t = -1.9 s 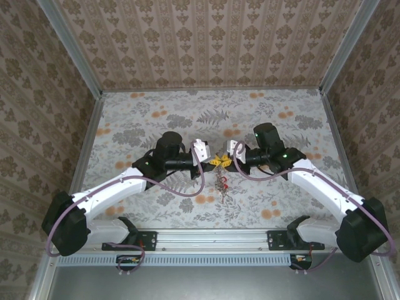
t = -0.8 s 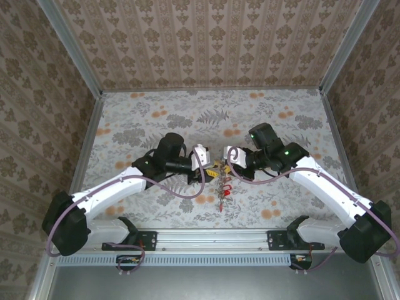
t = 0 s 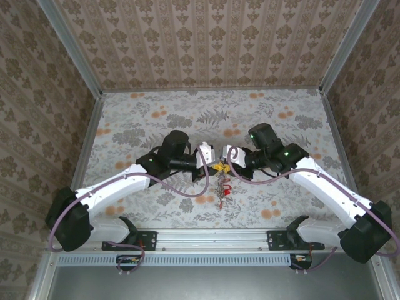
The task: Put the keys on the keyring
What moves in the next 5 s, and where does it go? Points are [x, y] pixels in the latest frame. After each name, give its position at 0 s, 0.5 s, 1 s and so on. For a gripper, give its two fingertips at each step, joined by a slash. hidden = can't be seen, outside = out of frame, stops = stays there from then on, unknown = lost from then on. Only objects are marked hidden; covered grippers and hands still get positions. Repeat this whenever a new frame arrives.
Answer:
robot's left gripper: [222, 168]/[222, 168] [223, 164]/[223, 164] [224, 165]/[224, 166] [225, 165]/[225, 165] [222, 166]/[222, 168] [222, 164]/[223, 169] [227, 166]/[227, 170] [228, 169]/[228, 169] [226, 162]/[226, 162] stops
robot's right gripper: [224, 170]/[224, 169] [229, 170]/[229, 165] [228, 168]/[228, 165] [225, 168]/[226, 164] [228, 168]/[228, 168] [230, 171]/[230, 171] [231, 171]/[231, 171] [229, 171]/[229, 170] [234, 166]/[235, 160] [230, 161]/[230, 160] [229, 166]/[230, 161]

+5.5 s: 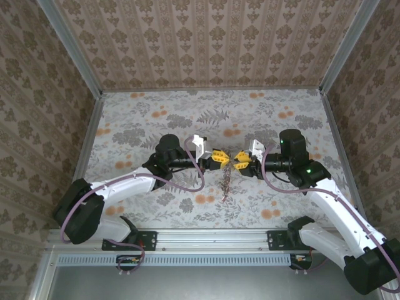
robot's left gripper: [228, 160]/[228, 160] [228, 160]/[228, 160] [228, 159]/[228, 160] [224, 164]/[224, 168] [225, 165]/[226, 170] [229, 168]/[229, 168] stops
robot's right gripper: [234, 165]/[235, 159] [231, 163]/[232, 158] [229, 161]/[229, 161] [231, 163]/[232, 163] [232, 168]/[232, 168] [232, 169]/[232, 168] [232, 169]/[232, 162] [231, 170]/[232, 165] [232, 170]/[232, 169] stops

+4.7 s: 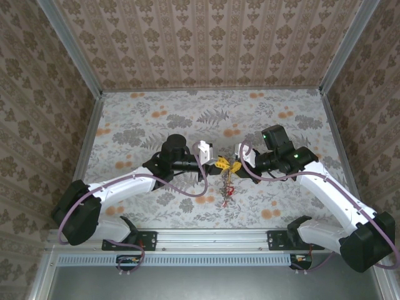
robot's right gripper: [231, 171]/[231, 171] [233, 171]/[233, 170] [234, 175]/[235, 169] [232, 169]/[233, 161] [229, 166]/[229, 166] [228, 169]/[228, 169] [229, 170]/[229, 170] [229, 169]/[229, 169] [234, 165]/[235, 160] [230, 166]/[231, 163] [230, 170]/[231, 166]

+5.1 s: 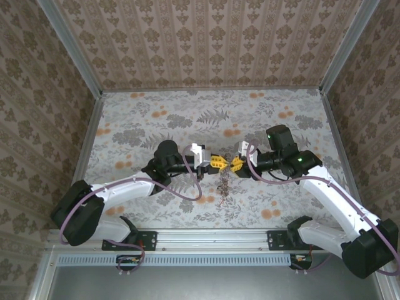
keyring with bunch of tagged keys: [224, 178] [226, 180] [227, 181] [228, 181] [228, 181] [229, 181] [226, 179] [227, 181] [230, 182] [232, 183] [233, 184]
robot's left gripper: [227, 164]/[227, 164] [227, 165]/[227, 165] [228, 165]/[228, 165] [228, 162]/[228, 167] [227, 165]/[227, 167] [228, 166]/[228, 166] [228, 164]/[228, 164] [229, 164]/[229, 164] [227, 163]/[228, 167] [230, 164]/[230, 170] [236, 170]/[236, 170]

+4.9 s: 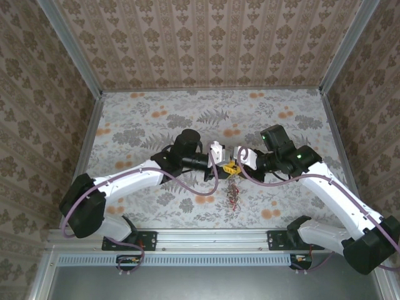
keyring with bunch of tagged keys: [233, 184] [233, 184] [232, 183] [227, 181] [226, 180] [227, 180] [226, 179] [232, 182] stops
robot's left gripper: [236, 168]/[236, 173] [236, 169]/[236, 169] [235, 169]/[235, 169] [229, 170]/[229, 170] [231, 167]/[231, 167] [233, 165]/[233, 166] [231, 164]/[232, 168] [227, 169]/[227, 174] [229, 168]/[229, 174] [230, 172]/[230, 172] [231, 172]/[231, 172]

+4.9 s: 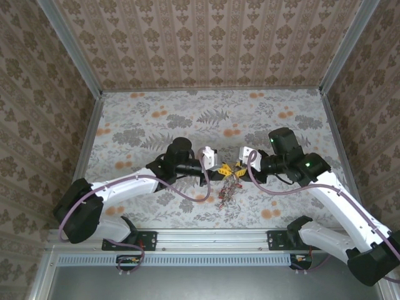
keyring with bunch of tagged keys: [229, 184] [229, 180] [228, 180] [229, 179] [233, 180] [238, 182] [242, 184] [236, 168] [215, 169] [195, 169] [191, 164]
robot's left gripper: [231, 173]/[231, 173] [232, 168]/[232, 168] [231, 165]/[231, 166] [231, 165]/[231, 165] [231, 171]/[231, 171] [233, 171]/[233, 171] [230, 161]/[232, 171] [180, 140]/[192, 153] [141, 153]/[162, 154] [127, 159]/[147, 153] [121, 164]/[142, 157]
robot's right gripper: [236, 173]/[236, 167] [238, 180]/[238, 173] [232, 174]/[234, 167] [232, 171]/[233, 168] [237, 169]/[237, 169] [241, 170]/[241, 170] [247, 164]/[247, 163] [240, 146]/[240, 145] [230, 133]/[230, 133] [191, 145]/[191, 144] [202, 153]/[203, 153]

